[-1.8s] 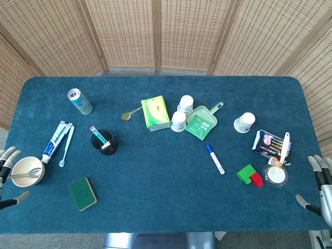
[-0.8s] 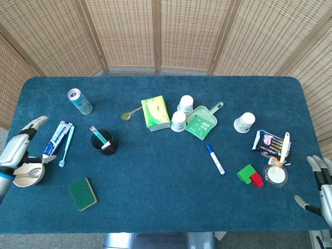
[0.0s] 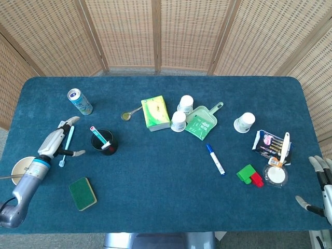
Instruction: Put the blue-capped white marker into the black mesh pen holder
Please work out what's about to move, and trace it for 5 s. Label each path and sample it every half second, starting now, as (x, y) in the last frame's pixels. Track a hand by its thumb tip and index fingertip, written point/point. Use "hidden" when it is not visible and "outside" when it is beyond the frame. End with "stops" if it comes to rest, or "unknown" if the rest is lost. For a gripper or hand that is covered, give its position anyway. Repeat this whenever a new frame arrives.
black mesh pen holder: (104, 142) (104, 142) (105, 143) (103, 142) (125, 146) (162, 154) (175, 154) (175, 152) stops
teal pen: (101, 137) (101, 137) (107, 136) (105, 137) (128, 142) (165, 150) (179, 149) (180, 147) (178, 145) (173, 144) (173, 144)
left robot hand: (85, 151)/(79, 118) (105, 153)/(101, 119) (112, 149)/(110, 122) (112, 148)/(109, 128) (133, 157)/(137, 131) (169, 166)/(177, 140) (183, 165)/(190, 139) (183, 162)/(190, 132) (179, 160)/(185, 124) (154, 158)/(162, 120) (90, 156)/(92, 116)
right robot hand: (296, 196)/(309, 157) (297, 195)/(312, 156) (300, 195)/(316, 156) (300, 195)/(315, 156) (301, 195)/(316, 156) (305, 194)/(323, 156) (309, 194)/(330, 155) (310, 193)/(331, 155) (310, 194)/(331, 155) (310, 194)/(331, 155) (302, 194)/(319, 155)

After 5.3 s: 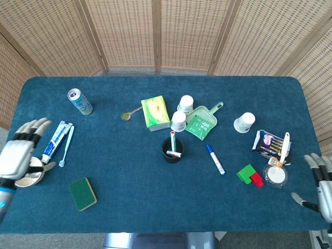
blue-capped white marker: (216, 160) (216, 160) (216, 160) (216, 160) (216, 160) (216, 160) (216, 160) (216, 160) (216, 159) (216, 158) (216, 152)
left robot hand: (56, 163)/(51, 122) (37, 176)/(27, 135) (39, 175)/(30, 135) (38, 175)/(28, 134) stops
right robot hand: (292, 193)/(305, 156) (245, 185)/(248, 148) (215, 179)/(216, 146) (215, 172)/(218, 154) (215, 170)/(219, 153) (212, 168)/(216, 154) (213, 168)/(217, 154) (216, 167)/(220, 156) (218, 166)/(220, 159) (219, 165)/(221, 158) (220, 158)/(223, 152)

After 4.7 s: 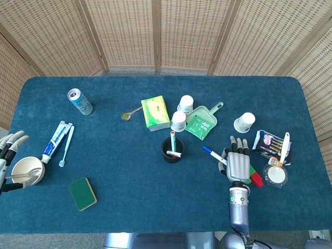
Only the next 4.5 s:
blue-capped white marker: (217, 157) (215, 148) (202, 145) (191, 144) (183, 150) (175, 151) hidden (170, 153) stops
left robot hand: (37, 176)/(29, 136) (35, 176)/(26, 136) (34, 176)/(24, 136) (33, 176)/(23, 136) (34, 176)/(24, 136) (33, 176)/(23, 136) (32, 176)/(23, 136) (33, 177)/(23, 136) (34, 181)/(25, 142) (35, 185)/(25, 146)
right robot hand: (220, 163)/(223, 157) (220, 155)/(223, 149) (207, 151)/(205, 145) (195, 148)/(189, 143) (188, 152)/(181, 148) (183, 152)/(171, 146) (185, 148)/(164, 139) (187, 145)/(168, 127) (234, 148)/(226, 118) (275, 163)/(280, 131)

